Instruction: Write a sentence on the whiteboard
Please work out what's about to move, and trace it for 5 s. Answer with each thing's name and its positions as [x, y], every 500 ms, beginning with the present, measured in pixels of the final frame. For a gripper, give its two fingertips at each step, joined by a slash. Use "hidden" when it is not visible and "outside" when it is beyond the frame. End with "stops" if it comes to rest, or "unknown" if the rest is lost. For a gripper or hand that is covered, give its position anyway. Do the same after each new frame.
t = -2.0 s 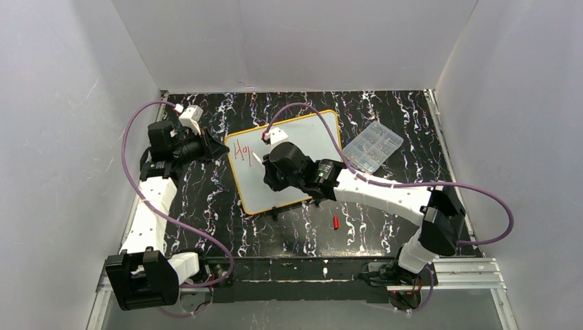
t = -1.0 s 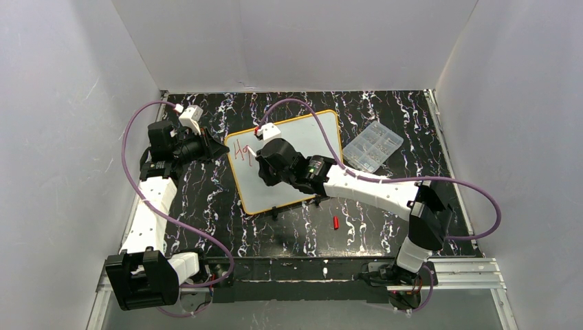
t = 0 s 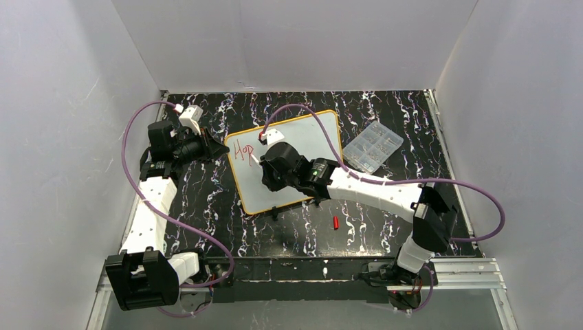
white marker pen: [261, 165] [265, 162] [267, 162] [267, 159] [264, 161] [265, 166] [267, 165] [277, 157] [282, 153] [281, 157] [282, 164]
robot's right gripper: [264, 180]/[266, 179] [269, 177]/[271, 176] [271, 176]/[273, 175] [270, 172]/[272, 171] [268, 175]/[269, 174] [268, 180]/[270, 179] [270, 178]/[272, 178] [277, 176]/[279, 175] [283, 167]/[285, 167] [282, 170]/[285, 170] [284, 180]/[286, 180]

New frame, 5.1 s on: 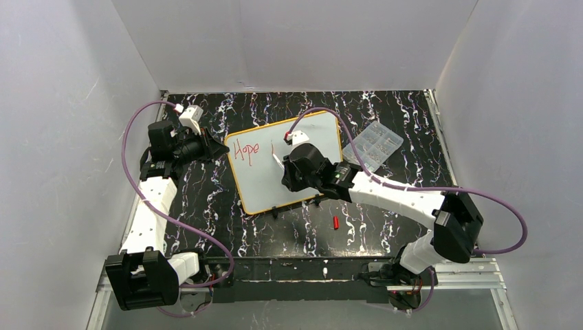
white marker pen: [282, 167] [280, 155] [279, 153] [284, 154] [283, 157] [283, 162] [284, 161] [285, 157] [286, 157] [289, 158] [294, 155]
robot's right gripper: [284, 180]/[286, 179] [283, 168]/[284, 167] [281, 167]/[283, 166] [287, 168]/[289, 167] [286, 170]/[288, 169] [286, 178]/[287, 177] [286, 175]/[287, 175] [286, 170]/[288, 169] [287, 170]/[289, 169] [288, 175]/[290, 174] [296, 167]/[298, 166]

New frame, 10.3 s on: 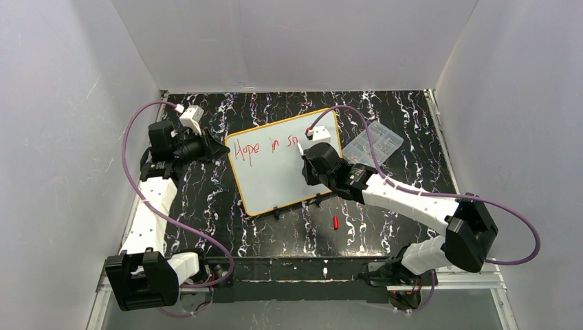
white marker pen: [303, 157] [304, 152] [305, 151] [308, 155] [311, 152] [310, 153] [312, 153] [312, 149] [314, 151] [317, 146] [317, 140]
robot's right gripper: [305, 170]/[307, 170] [306, 164]/[308, 164] [306, 166]/[308, 165] [308, 168]/[310, 168] [314, 165]/[315, 165] [311, 164]/[313, 164] [314, 168]/[316, 167] [314, 160]/[316, 160] [316, 169]/[318, 169] [318, 155]/[320, 155] [318, 153]/[320, 152]

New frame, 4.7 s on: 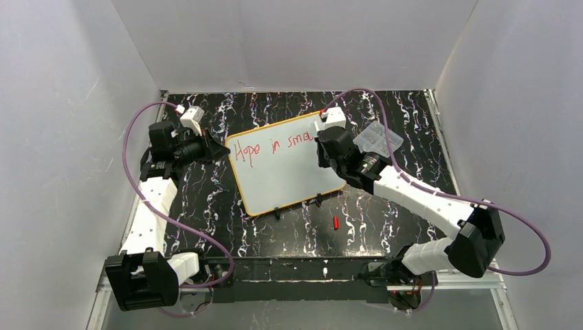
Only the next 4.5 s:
white marker pen: [319, 138] [315, 142] [320, 154] [322, 139] [321, 137] [322, 143] [325, 150] [328, 152] [330, 143] [318, 156]
robot's right gripper: [320, 150]/[322, 150] [317, 156]/[320, 155] [320, 169]/[322, 169] [324, 151]/[326, 151] [324, 151]/[326, 150] [325, 159]/[327, 159] [326, 167]/[328, 167] [332, 165]/[334, 165] [331, 154]/[333, 153] [317, 167]/[319, 166]

